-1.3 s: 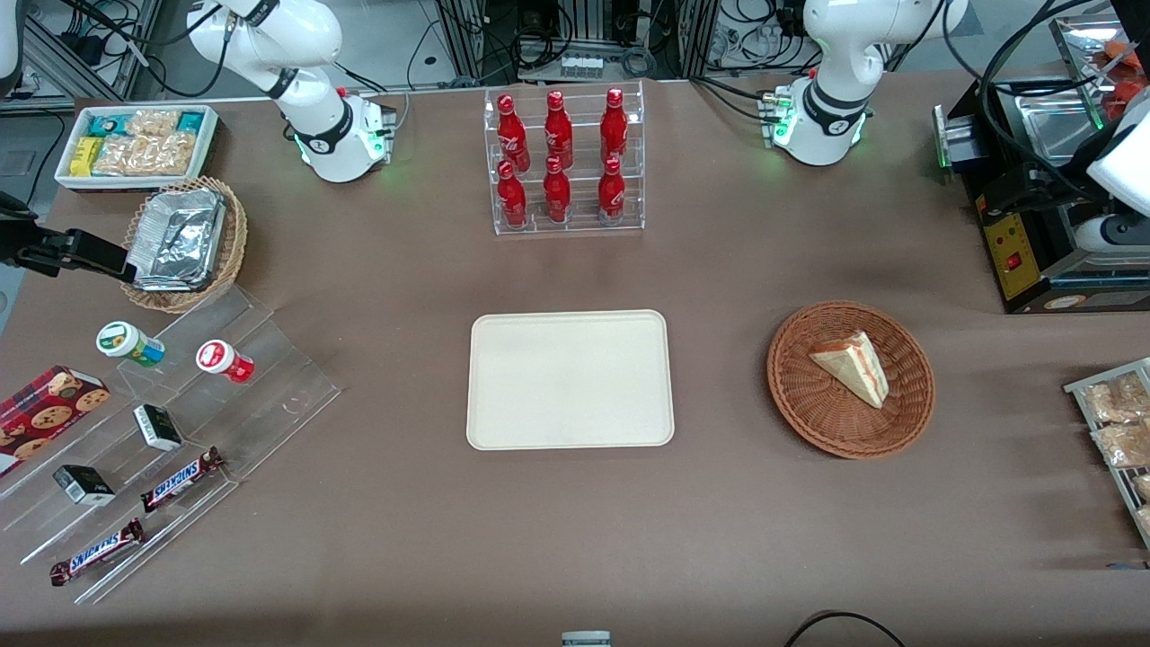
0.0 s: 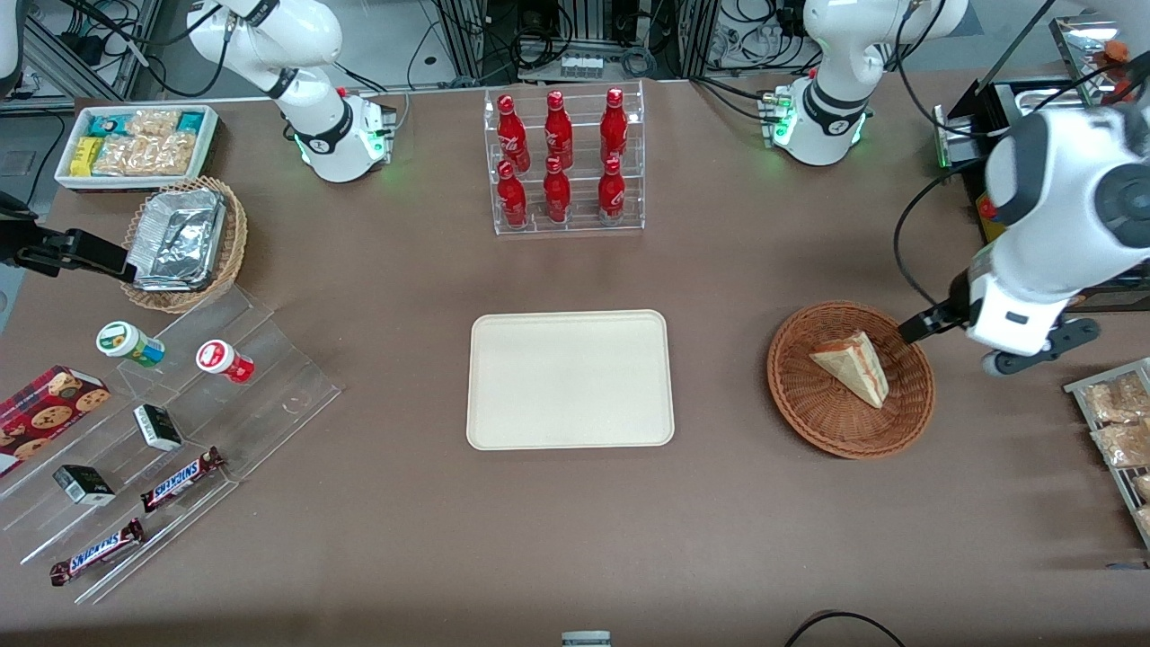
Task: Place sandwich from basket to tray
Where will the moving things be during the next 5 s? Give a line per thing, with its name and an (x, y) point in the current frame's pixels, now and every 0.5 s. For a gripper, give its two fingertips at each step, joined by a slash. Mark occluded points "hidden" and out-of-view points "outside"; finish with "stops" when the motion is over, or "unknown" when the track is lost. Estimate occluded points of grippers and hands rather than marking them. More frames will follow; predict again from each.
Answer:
triangular sandwich: (855, 367) (855, 367) (855, 368) (855, 370) (851, 369) (816, 361) (713, 346) (600, 362) (568, 368) stops
gripper: (907, 338)/(961, 313) (867, 357)/(905, 326) (849, 355)/(882, 325) (839, 364)/(869, 335) (846, 363)/(856, 352) (820, 339)/(830, 332) (702, 316)/(715, 312) (583, 337)/(597, 336) (562, 348)/(575, 347) (554, 350)/(586, 350) (567, 350)/(621, 344)

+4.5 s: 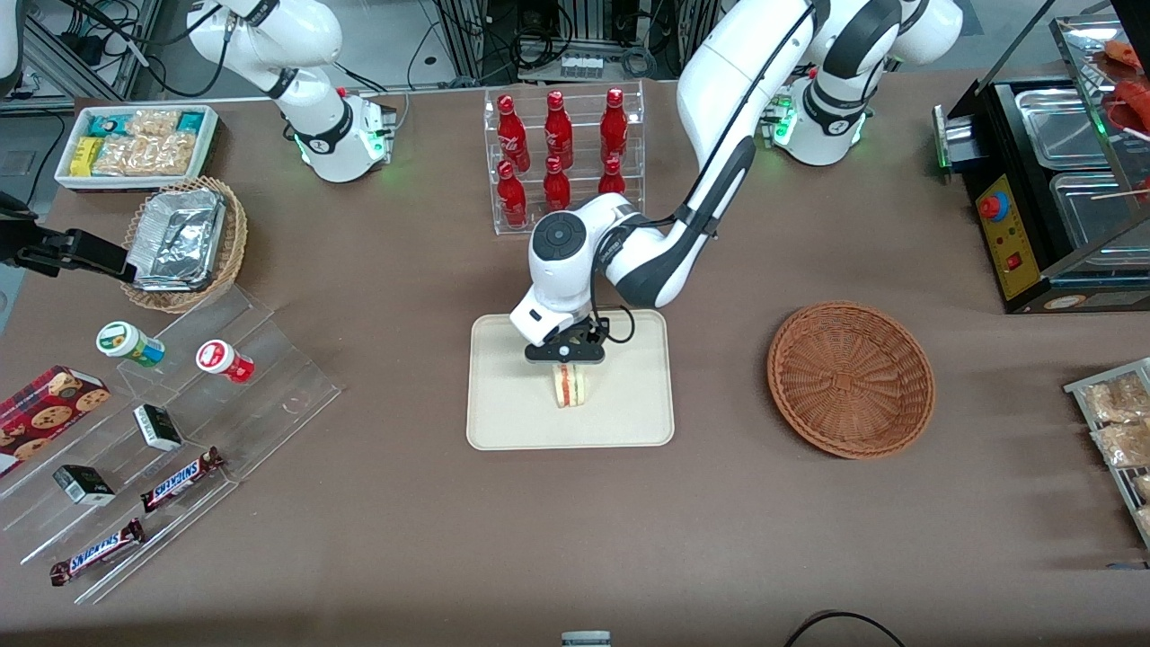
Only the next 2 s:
gripper: (556, 350)/(585, 349) (562, 350)/(615, 346) (679, 318)/(741, 300) (852, 262)/(925, 250) (973, 219)/(1051, 215)

